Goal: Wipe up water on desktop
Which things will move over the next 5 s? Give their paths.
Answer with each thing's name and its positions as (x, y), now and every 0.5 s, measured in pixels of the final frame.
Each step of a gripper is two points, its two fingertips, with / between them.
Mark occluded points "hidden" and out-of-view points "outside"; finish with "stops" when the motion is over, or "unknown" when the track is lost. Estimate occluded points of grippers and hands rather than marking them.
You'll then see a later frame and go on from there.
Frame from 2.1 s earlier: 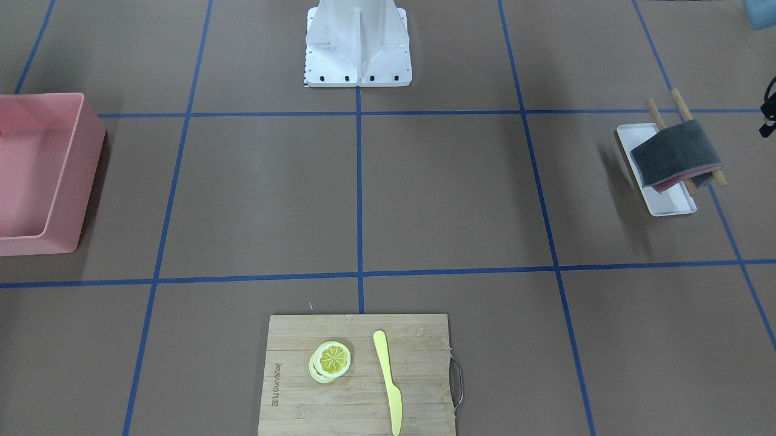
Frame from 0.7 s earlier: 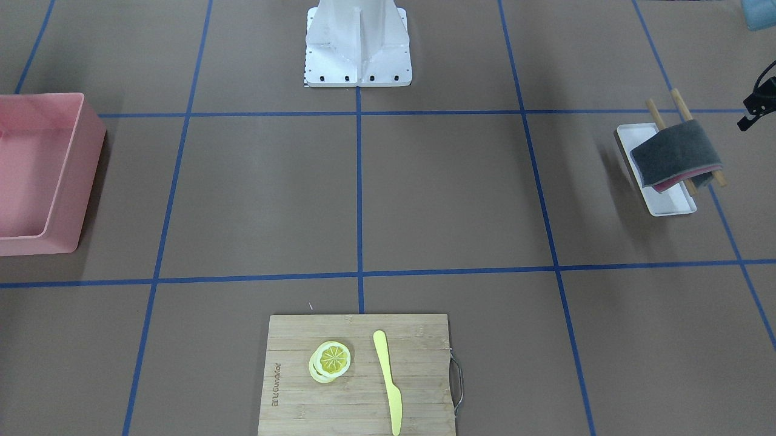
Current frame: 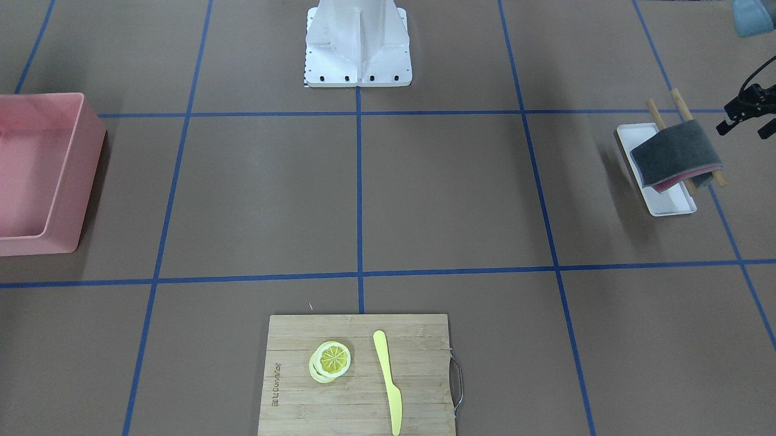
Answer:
grey cloth with pink underside: (675, 155) (675, 155) (675, 155) (673, 153) (669, 150) (665, 147) (590, 156) (491, 168) (410, 177) (389, 178) (368, 180)
robot's left gripper: (758, 137)/(720, 133) (742, 146)/(707, 143) (719, 150)/(695, 148) (705, 148)/(694, 147) (699, 145)/(696, 145) (685, 138)/(683, 137) (646, 140)/(645, 140) (508, 151)/(506, 152) (408, 166)/(406, 166) (364, 173)/(362, 173) (357, 172)/(355, 172)
robot's right gripper: outside outside outside outside outside outside outside (39, 116)/outside (147, 118)/(107, 153) (289, 122)/(251, 154) (347, 116)/(314, 143)

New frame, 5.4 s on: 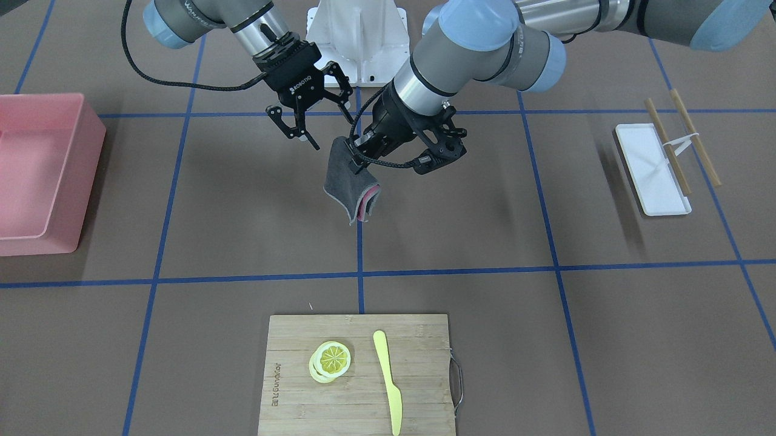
grey cloth with pink underside: (350, 180) (348, 174) (346, 168) (349, 165) (340, 161) (325, 156) (280, 145) (263, 154) (275, 161) (280, 167) (235, 172)
robot's left gripper: (355, 168)/(354, 169) (350, 159)/(349, 159) (346, 153)/(344, 153) (344, 151)/(343, 151) (357, 143)/(336, 148) (390, 130)/(354, 137) (406, 132)/(371, 136) (419, 136)/(387, 141) (472, 132)/(444, 139) (550, 146)/(524, 152) (663, 153)/(633, 152)
robot's right gripper: (351, 124)/(319, 148) (352, 132)/(323, 152) (351, 135)/(328, 151) (343, 142)/(340, 144) (343, 141)/(341, 142) (330, 141)/(328, 142) (286, 127)/(284, 127) (191, 142)/(189, 142) (200, 148)/(198, 148) (310, 147)/(308, 147) (316, 146)/(314, 146)

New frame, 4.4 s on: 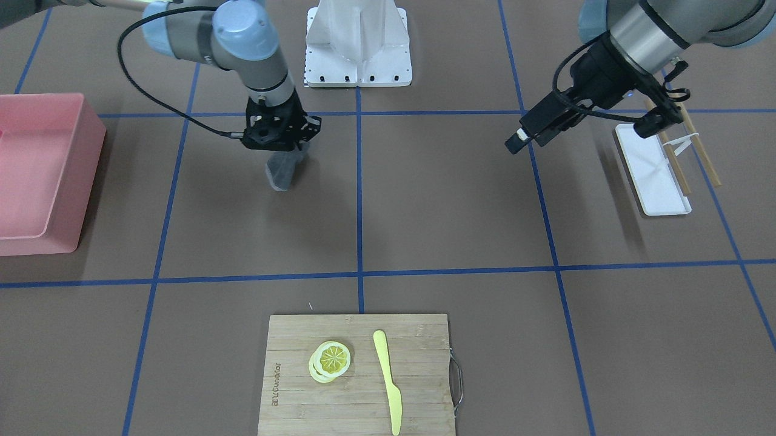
grey cloth with pink underside: (286, 166) (241, 171) (200, 175) (223, 168) (240, 161) (213, 163) (185, 165) (163, 167) (200, 166) (238, 165) (236, 169)
robot's left gripper: (536, 143)/(510, 149) (649, 153)/(620, 153) (749, 155)/(710, 148) outside/(775, 155) outside outside stops
robot's right gripper: (295, 148)/(293, 148) (330, 146)/(328, 146) (195, 156)/(192, 156) (151, 158)/(149, 159) (263, 138)/(261, 138) (278, 127)/(276, 127) (183, 142)/(181, 142) (168, 145)/(165, 145) (281, 133)/(279, 133) (260, 140)/(257, 140) (156, 150)/(154, 151)

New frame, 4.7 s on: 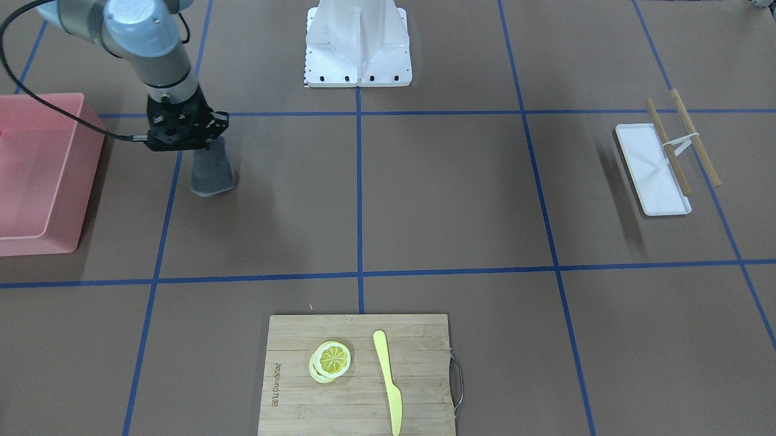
grey cloth with pink underside: (212, 168) (252, 169) (292, 170) (262, 169) (166, 166) hidden hidden hidden (27, 194) stops
robot's right gripper: (211, 146)/(209, 146) (155, 152)/(152, 152) (269, 148)/(267, 148) (309, 152)/(307, 152) (175, 147)/(173, 147) outside outside outside outside outside outside

